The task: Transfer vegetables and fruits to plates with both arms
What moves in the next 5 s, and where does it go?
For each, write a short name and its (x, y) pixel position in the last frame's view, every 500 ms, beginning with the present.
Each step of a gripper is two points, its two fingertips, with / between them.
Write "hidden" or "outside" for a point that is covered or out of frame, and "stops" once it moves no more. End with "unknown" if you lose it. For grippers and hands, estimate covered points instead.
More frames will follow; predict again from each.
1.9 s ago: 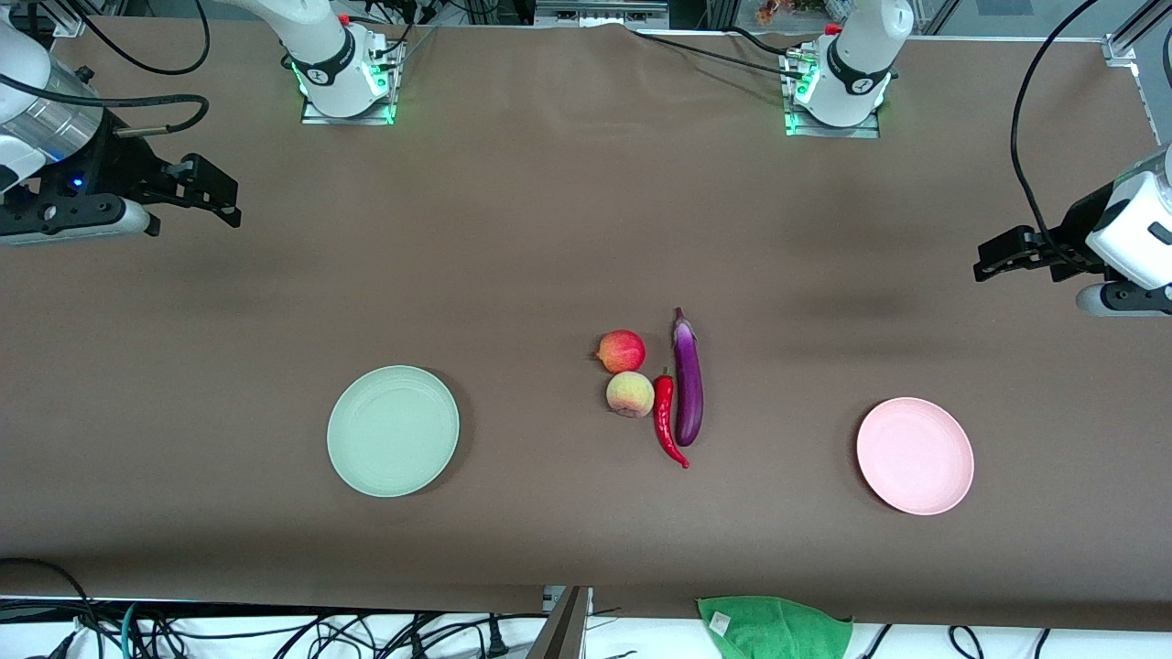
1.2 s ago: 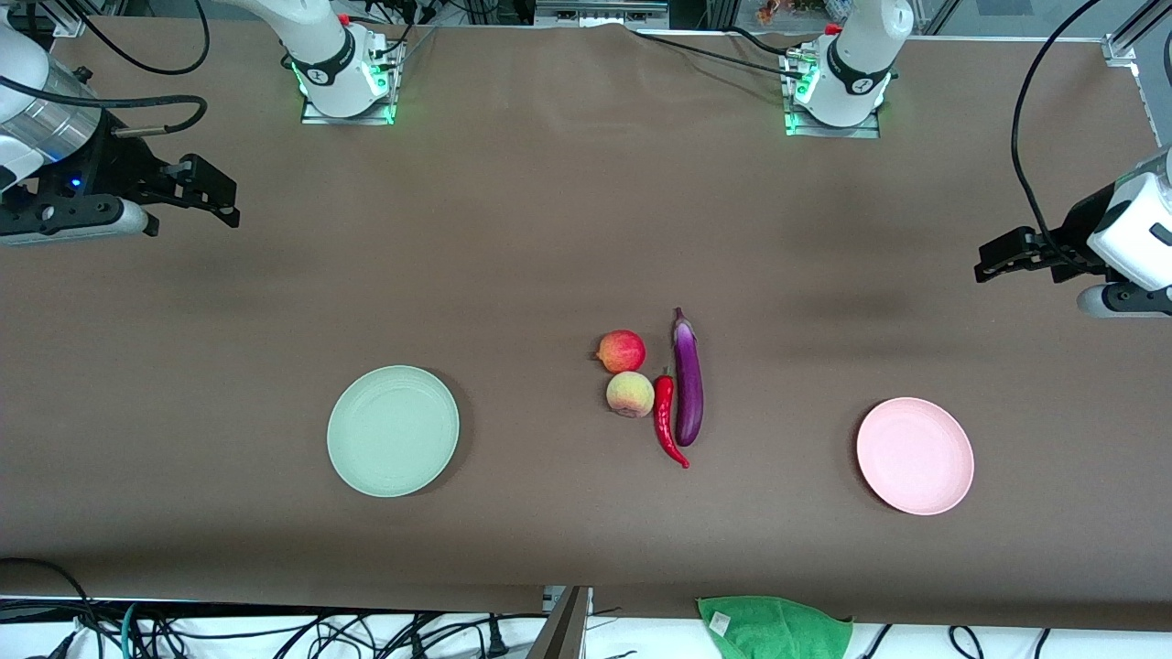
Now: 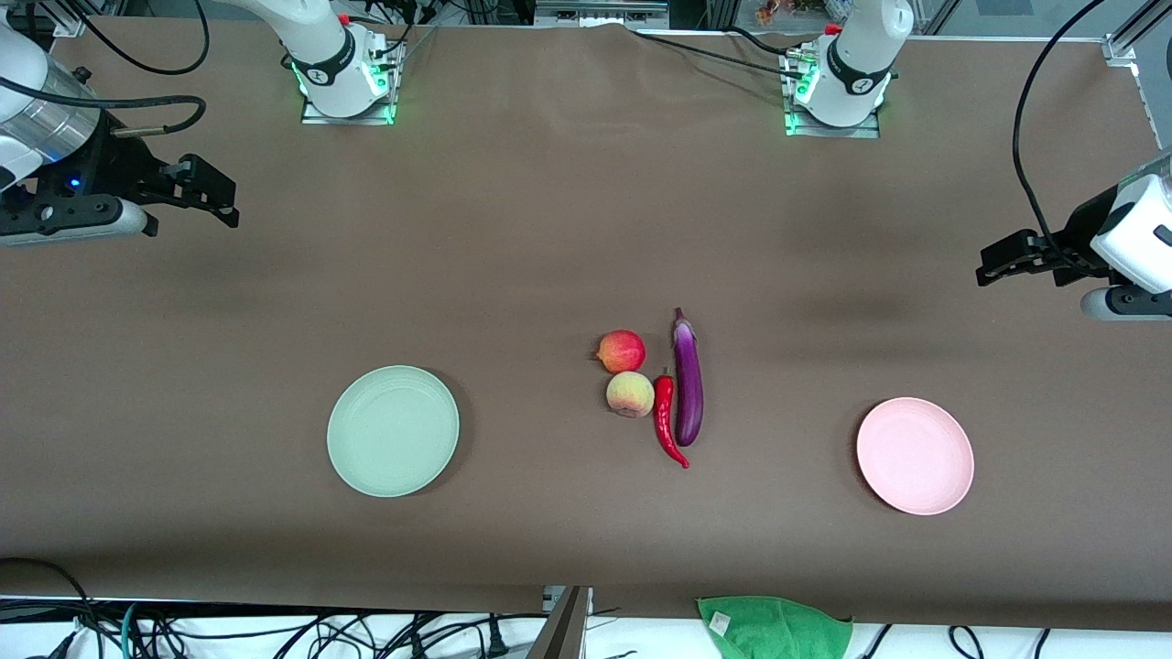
robot's left gripper: (978, 280)/(1048, 280) (976, 281)/(1046, 281) (962, 289)/(1030, 290) (914, 306)/(978, 309) (779, 362)/(838, 369) (701, 395)/(754, 400) (687, 403)/(737, 409) (682, 399)/(730, 404) (679, 404)/(714, 407) stops
robot's right gripper: (159, 230)/(233, 223) (163, 231)/(237, 223) (173, 231)/(246, 221) (171, 231)/(244, 222) (169, 231)/(243, 222) (169, 231)/(243, 222) (166, 232)/(239, 223) (173, 242)/(244, 233) (199, 275)/(265, 269) (276, 299)/(338, 287) (465, 336)/(519, 333)

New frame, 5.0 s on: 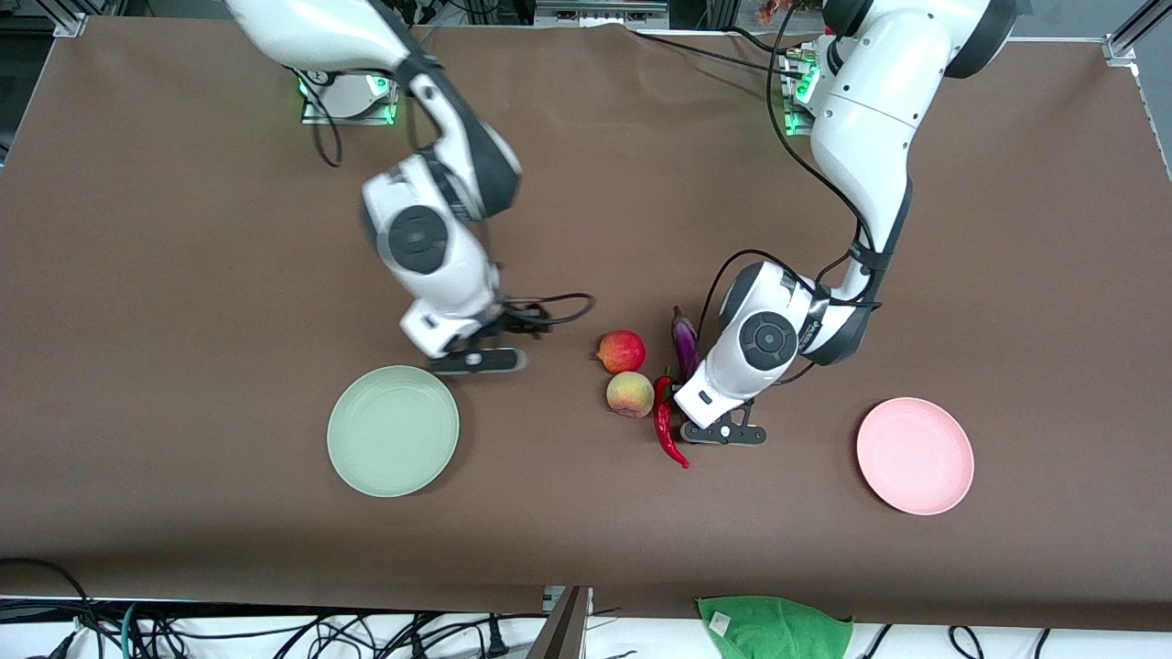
purple eggplant: (687, 377) (691, 376) (695, 376) (709, 382) (791, 405) (868, 423) (912, 434) (926, 437) stops
red pomegranate: (621, 351) (621, 351) (621, 351) (621, 351) (618, 352) (589, 358) (510, 380) (387, 416) (392, 413) stops
yellow-pink peach: (630, 394) (630, 394) (630, 394) (630, 394) (632, 394) (632, 383) (631, 374) (630, 369) stops
robot's left gripper: (680, 403)/(708, 405) (679, 403)/(712, 406) (677, 402)/(720, 405) (695, 412)/(715, 413) (788, 441)/(810, 443) (873, 459)/(895, 461) (904, 471)/(935, 476) (877, 476)/(929, 485) (755, 460)/(805, 459) (666, 426)/(714, 421) (643, 419)/(690, 415)
robot's right gripper: (478, 337)/(532, 335) (573, 351)/(623, 348) (594, 351)/(642, 347) (598, 358)/(645, 354) (600, 364)/(642, 359) (586, 368)/(630, 363) (489, 406)/(533, 394) (342, 445)/(382, 425) (365, 431)/(407, 414) (399, 426)/(447, 411) (493, 396)/(543, 393)

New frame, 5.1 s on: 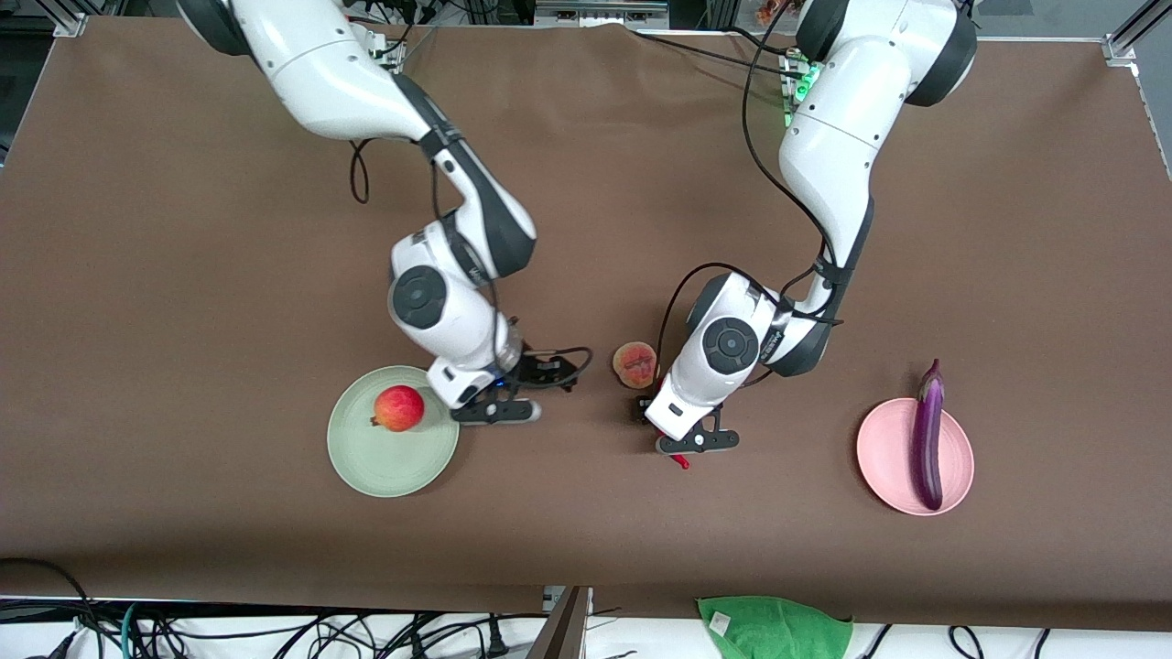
red pomegranate: (399, 408) (401, 410) (398, 410) (392, 413) (396, 412) (399, 410) (399, 410) (399, 410) (372, 395) (363, 390) (363, 390)
red chili pepper: (667, 419) (709, 431) (799, 451) (863, 459) (881, 457) (898, 456) stops
yellow-pink peach: (635, 364) (635, 364) (636, 365) (635, 369) (631, 374) (626, 379) (562, 406) (456, 431) (411, 422) (398, 419) (394, 423)
robot's left gripper: (643, 418)/(683, 415) (671, 431)/(684, 429) (788, 455)/(802, 455) (874, 459)/(888, 462) (881, 452)/(900, 457) (876, 450)/(925, 460) (890, 434)/(944, 438) (974, 385)/(1045, 389) (995, 288)/(1071, 292) (968, 260)/(1038, 262) (967, 267)/(1037, 268)
robot's right gripper: (516, 390)/(566, 387) (530, 387)/(578, 385) (573, 373)/(621, 373) (608, 367)/(655, 361) (615, 359)/(662, 350) (608, 373)/(647, 367) (550, 402)/(593, 396) (426, 427)/(468, 412) (379, 422)/(418, 406) (370, 420)/(418, 400) (316, 373)/(370, 349)

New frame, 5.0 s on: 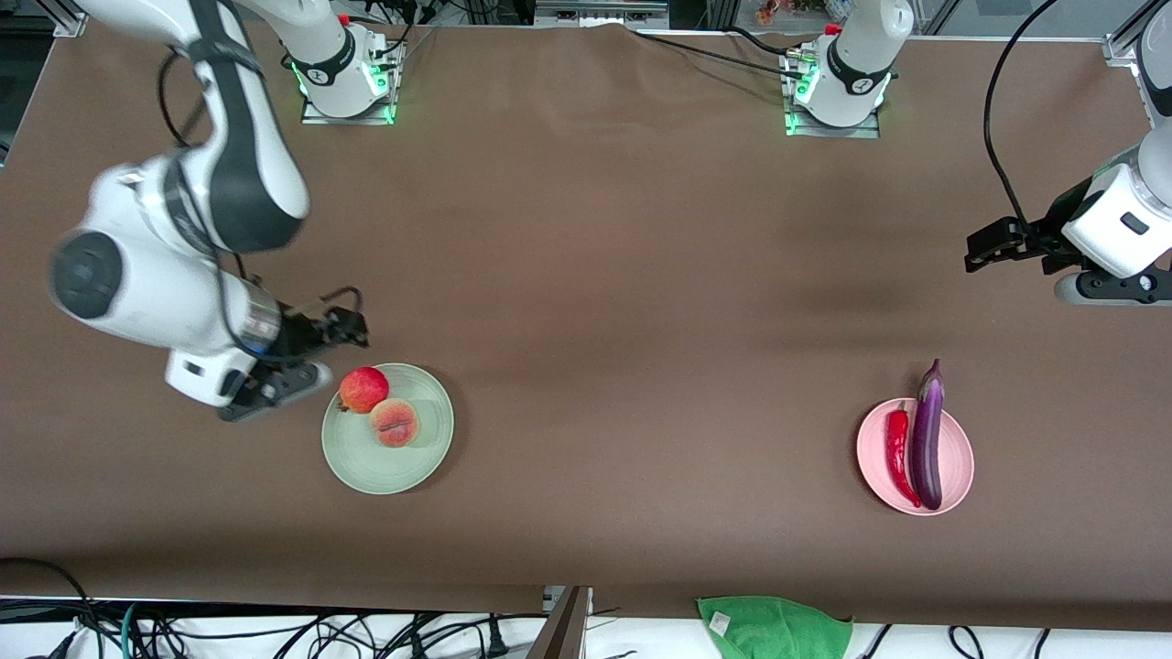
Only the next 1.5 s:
robot's right gripper: (308, 367)/(363, 343) (238, 296)/(301, 276) (197, 261)/(266, 245) (174, 263)/(245, 247)

